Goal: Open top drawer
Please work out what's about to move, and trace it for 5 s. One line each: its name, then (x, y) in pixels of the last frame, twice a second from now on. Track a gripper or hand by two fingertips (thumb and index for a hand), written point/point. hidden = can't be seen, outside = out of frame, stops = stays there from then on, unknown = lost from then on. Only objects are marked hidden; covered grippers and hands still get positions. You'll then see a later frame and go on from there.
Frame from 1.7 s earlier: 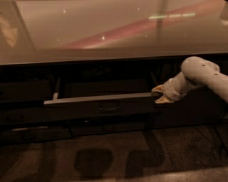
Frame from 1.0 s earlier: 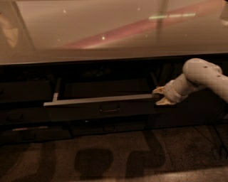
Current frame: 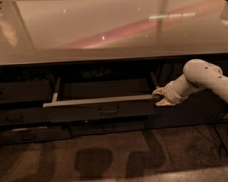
white robot gripper with yellow fingers: (152, 93)/(156, 105) (156, 83)/(164, 107) (160, 72)/(172, 109) (163, 68)/(176, 108) (163, 75)/(172, 102) (163, 81)/(168, 96) (165, 87)/(166, 90) (163, 88)/(164, 91) (162, 89)/(163, 92) (161, 89)/(163, 92) (162, 92)/(163, 95)

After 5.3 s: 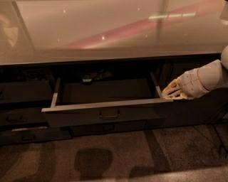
white robot gripper with yellow fingers: (162, 94)/(164, 97) (162, 92)/(163, 94) (161, 90)/(162, 93) (159, 94)/(160, 97) (157, 96)/(159, 99) (157, 96)/(158, 99) (155, 96)/(157, 99) (155, 96)/(156, 99) (155, 96)/(156, 99) (158, 100)/(160, 103) (165, 109)/(167, 113)

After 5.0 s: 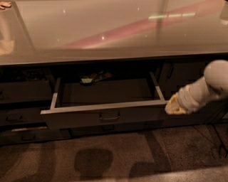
white robot gripper with yellow fingers: (165, 109)/(167, 113) (162, 119)/(174, 145) (161, 113)/(181, 155) (162, 121)/(173, 147) (165, 132)/(167, 136) (166, 125)/(168, 128) (166, 121)/(168, 124) (167, 112)/(169, 115) (168, 103)/(170, 106) (159, 99)/(161, 102) (149, 95)/(151, 98)
human hand: (5, 9)/(11, 6) (5, 8)/(12, 6) (5, 8)/(11, 6) (4, 8)/(10, 6) (1, 6)/(6, 5) (2, 6)/(7, 5) outside outside (1, 6)/(6, 6) (2, 8)/(7, 7) (3, 9)/(9, 7)

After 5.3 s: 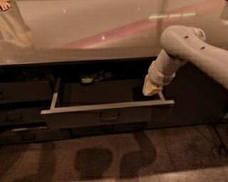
dark grey drawer with metal handle: (107, 101) (108, 102) (108, 103) (108, 104) (108, 106) (108, 108) (108, 111) (109, 119) (110, 126) stops
white robot gripper with yellow fingers: (143, 92)/(145, 95) (149, 98)/(151, 102) (150, 101)/(152, 104) (150, 102)/(152, 105) (149, 105)/(152, 108) (151, 108)/(154, 111) (150, 108)/(155, 117) (151, 106)/(162, 132) (151, 108)/(165, 144) (152, 113)/(165, 147) (153, 116)/(166, 149)
human hand: (4, 10)/(10, 7) (4, 10)/(11, 7) (3, 9)/(10, 7) (3, 9)/(10, 7) outside outside (4, 5)/(14, 4) (6, 6)/(15, 5) (6, 6)/(15, 4) (11, 4)/(23, 4) (18, 5)/(27, 4)

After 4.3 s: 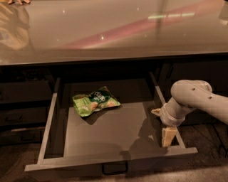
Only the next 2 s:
dark grey drawer with metal handle: (110, 127) (110, 128) (110, 129) (111, 130) (111, 134)
white robot gripper with yellow fingers: (151, 112)/(165, 147) (152, 115)/(166, 148) (153, 117)/(166, 150) (154, 120)/(167, 153) (154, 124)/(169, 160)
human hand: (9, 3)/(21, 4) (16, 5)/(25, 4) (18, 5)/(27, 4) stops

